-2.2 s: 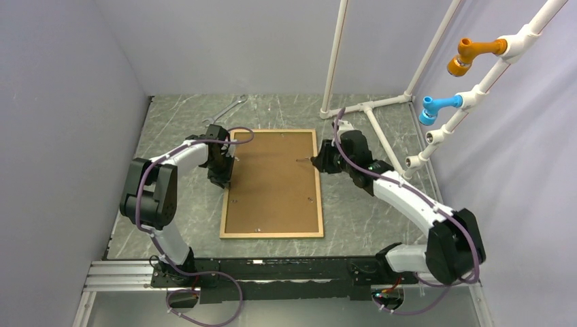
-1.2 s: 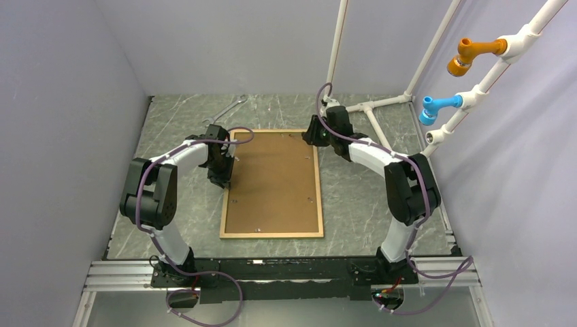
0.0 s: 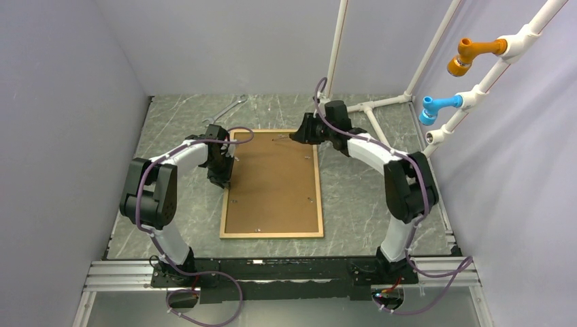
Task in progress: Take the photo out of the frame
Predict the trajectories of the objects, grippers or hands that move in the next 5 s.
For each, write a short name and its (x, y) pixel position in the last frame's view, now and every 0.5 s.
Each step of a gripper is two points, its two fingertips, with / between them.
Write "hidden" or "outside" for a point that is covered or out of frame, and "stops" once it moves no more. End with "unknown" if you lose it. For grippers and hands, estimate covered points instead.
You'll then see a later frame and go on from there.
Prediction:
black and yellow screwdriver: (294, 137) (350, 156) (388, 174) (390, 183) (378, 184) (365, 181) (356, 176) (347, 170) (355, 176) (369, 185) hidden
robot's right gripper: (293, 138)/(299, 138) (341, 153)/(347, 155) (388, 177)/(391, 183) (388, 181)/(390, 188) (385, 185)/(388, 199) (378, 179)/(389, 197) (334, 167)/(351, 174) (317, 162)/(335, 168) (322, 167)/(340, 173) (341, 165)/(363, 169) (309, 187)/(332, 185)

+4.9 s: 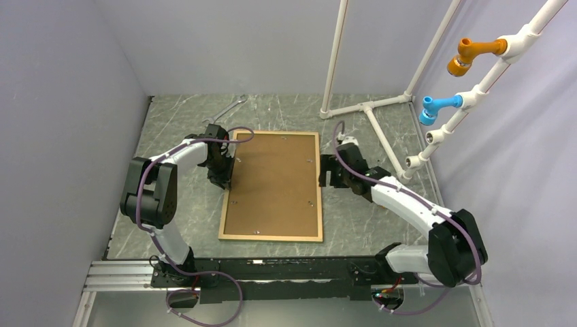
green wooden picture frame: (272, 184) (272, 184) (272, 184) (272, 184) (273, 185) (275, 186) (273, 184) (269, 180) (265, 176) (263, 170) (262, 165)
brown backing board: (272, 184) (272, 184) (272, 184) (272, 184) (273, 185) (275, 186) (273, 184) (269, 180) (265, 176) (263, 170) (261, 166)
robot's left gripper: (228, 189)/(230, 189) (227, 188)/(230, 189) (219, 182)/(231, 184) (218, 177)/(233, 180) (239, 170)/(254, 181) (277, 211)/(291, 224) (305, 223)/(321, 247) (302, 226)/(312, 248) (297, 222)/(300, 228) (290, 211)/(296, 216) (278, 203)/(285, 208)
robot's right gripper: (320, 179)/(342, 179) (304, 190)/(324, 188) (313, 189)/(325, 189) (317, 190)/(325, 190) (317, 190)/(320, 189) (320, 190)/(322, 190) (320, 189)/(321, 190) (318, 189)/(319, 189) (313, 182)/(314, 183) (315, 147)/(341, 149) (312, 150)/(334, 154)

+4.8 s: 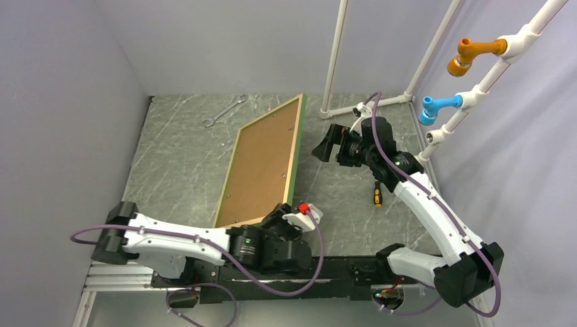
green wooden picture frame: (261, 166) (262, 163) (262, 160) (265, 159) (278, 163) (291, 168) (303, 172) (304, 176) (305, 180) stops
red sunset photo: hidden hidden hidden (265, 159) (278, 165) (291, 170) (303, 176) (303, 178) stops
brown backing board: (261, 166) hidden hidden hidden hidden hidden (301, 176) (302, 179) stops
robot's left gripper: (283, 206)/(290, 211) (277, 199)/(285, 205) (249, 181)/(257, 183) (244, 193)/(250, 194) (263, 212)/(268, 212) (272, 220)/(275, 219) (274, 227)/(281, 223) (257, 233)/(279, 225) (229, 188)/(257, 187) (220, 122)/(247, 125) (207, 133)/(234, 139)
robot's right gripper: (313, 152)/(336, 156) (315, 148)/(337, 152) (314, 157)/(337, 161) (314, 162)/(336, 167) (315, 162)/(338, 167) (318, 164)/(341, 168) (320, 166)/(343, 170) (322, 169)/(346, 171) (334, 172)/(355, 175) (338, 172)/(353, 175) (340, 170)/(347, 171)

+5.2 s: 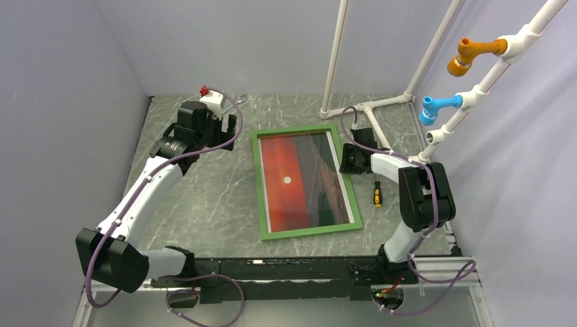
green wooden picture frame: (306, 182) (303, 178) (280, 171) (252, 173) (228, 178) (203, 183) (199, 189) stops
robot's left gripper: (207, 130)/(233, 136) (207, 131)/(233, 137) (205, 131)/(231, 136) (201, 130)/(227, 135) (195, 130)/(223, 134) (195, 130)/(223, 134) (195, 130)/(223, 134) (243, 147)/(262, 153) (266, 172)/(280, 173) stops
robot's right gripper: (341, 170)/(347, 171) (340, 167)/(345, 168) (321, 159)/(327, 159) (277, 165)/(283, 165) (248, 175)/(254, 175) (243, 175)/(248, 176) (236, 174)/(252, 175) (320, 169)/(340, 174) (345, 182)/(360, 191) (339, 185)/(352, 193) (334, 178)/(343, 186)

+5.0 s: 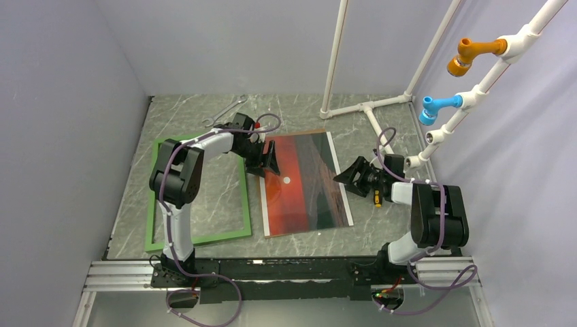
robot's right gripper: (334, 178)/(343, 186) (334, 171)/(342, 179) (334, 172)/(338, 177) (333, 169)/(336, 174) (335, 169)/(339, 176) (338, 170)/(342, 178) (338, 178)/(344, 186) (338, 182)/(346, 189) (339, 184)/(347, 192) (339, 184)/(346, 191) (344, 194)/(353, 203)

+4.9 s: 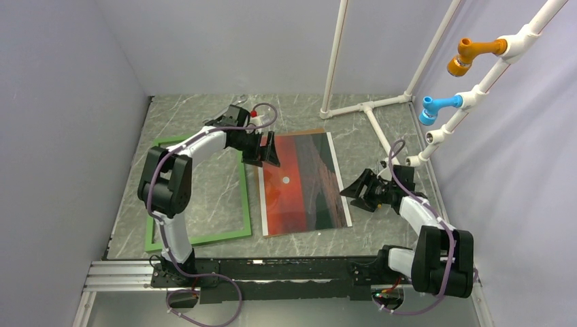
robot's right gripper: (341, 192)/(351, 202) (351, 206)/(359, 215) (345, 219)/(351, 226) (345, 217)/(351, 225) (342, 219)/(349, 228) (340, 221)/(347, 230) (345, 218)/(352, 227) (346, 216)/(349, 220) (346, 210)/(348, 213) (345, 210)/(346, 210) (345, 206)/(345, 207)

